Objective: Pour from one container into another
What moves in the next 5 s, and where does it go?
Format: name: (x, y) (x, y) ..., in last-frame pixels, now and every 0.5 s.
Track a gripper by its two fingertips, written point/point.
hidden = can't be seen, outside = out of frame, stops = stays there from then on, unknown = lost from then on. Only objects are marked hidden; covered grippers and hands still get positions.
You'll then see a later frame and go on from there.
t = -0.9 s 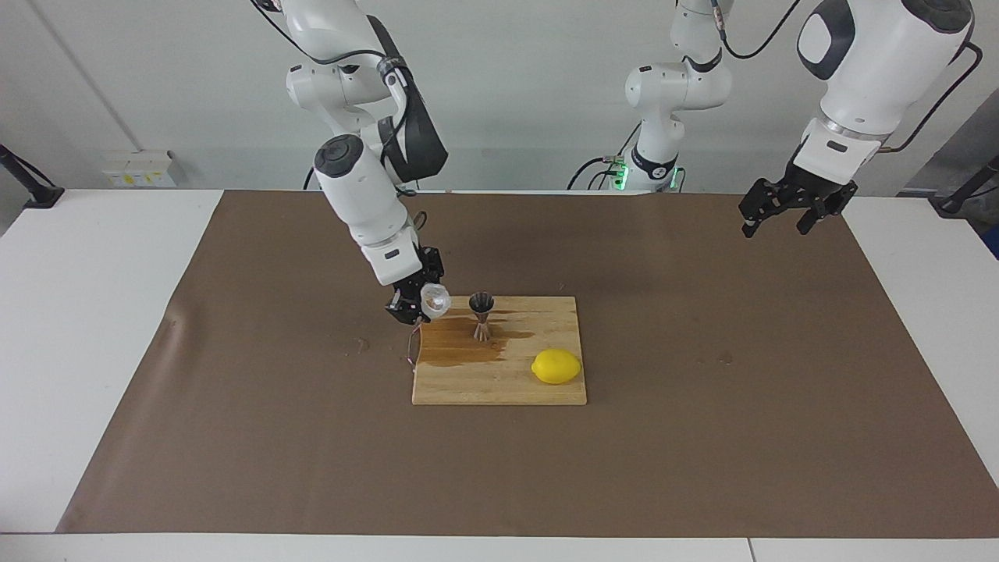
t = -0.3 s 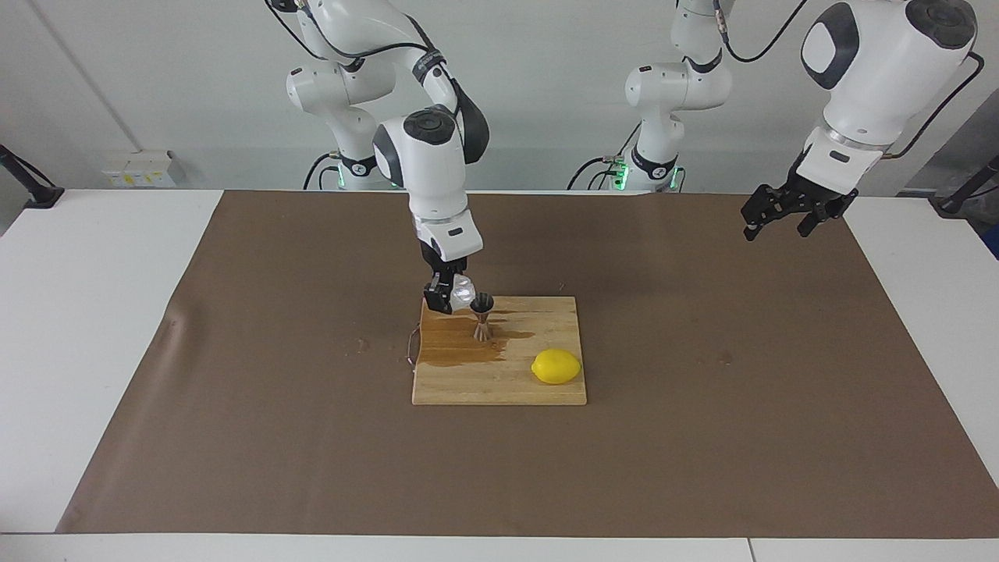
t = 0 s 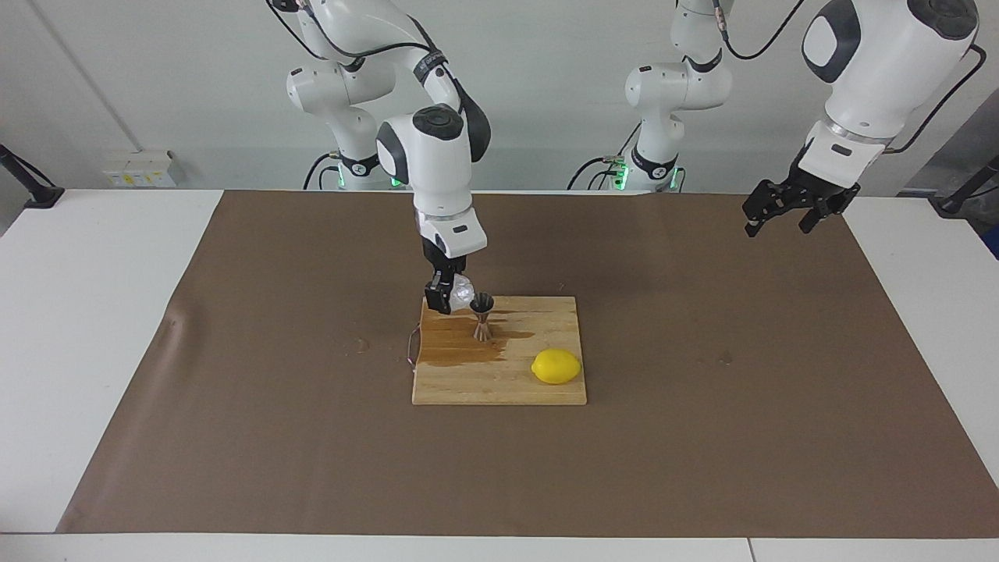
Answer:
small translucent white cup: (460, 292) (464, 290) (465, 287) (465, 286) (465, 286) (464, 287) (460, 289) (436, 296) (409, 304) (388, 322) (370, 338)
robot's right gripper: (444, 315)/(452, 298) (447, 309)/(455, 294) (446, 308)/(454, 293) (446, 308)/(453, 293) (446, 308)/(454, 293) (445, 309)/(453, 295) (450, 312)/(459, 295) (443, 315)/(450, 296) (406, 329)/(413, 308) (394, 347)/(400, 327) (374, 357)/(381, 338)

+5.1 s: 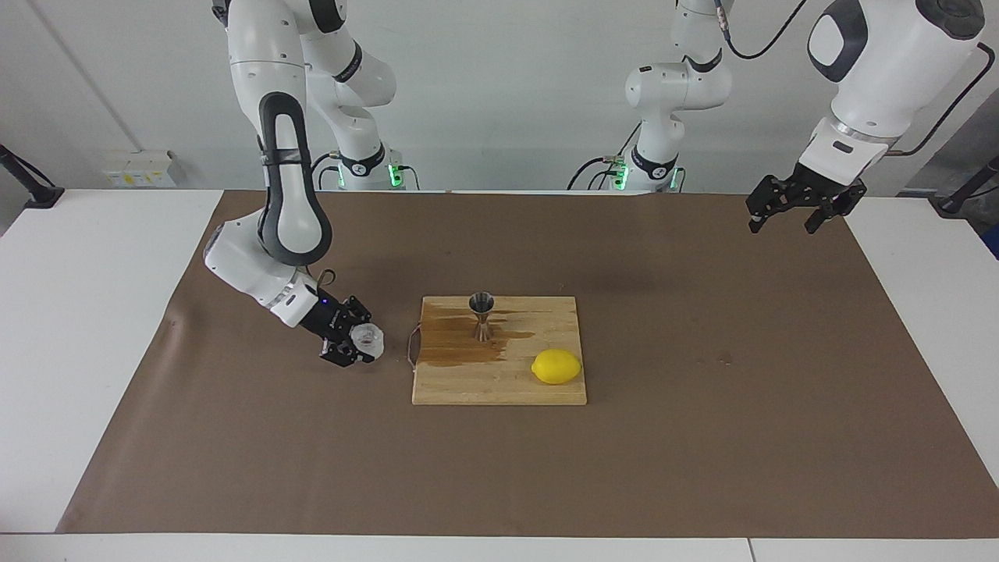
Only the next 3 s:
small translucent white cup: (367, 340) (350, 342) stops
robot's right gripper: (373, 360)/(379, 341) (357, 362)/(364, 344) (342, 363)/(356, 329) (334, 342)/(353, 305) (310, 336)/(342, 303) (290, 297)/(334, 279) (302, 264)/(349, 264)

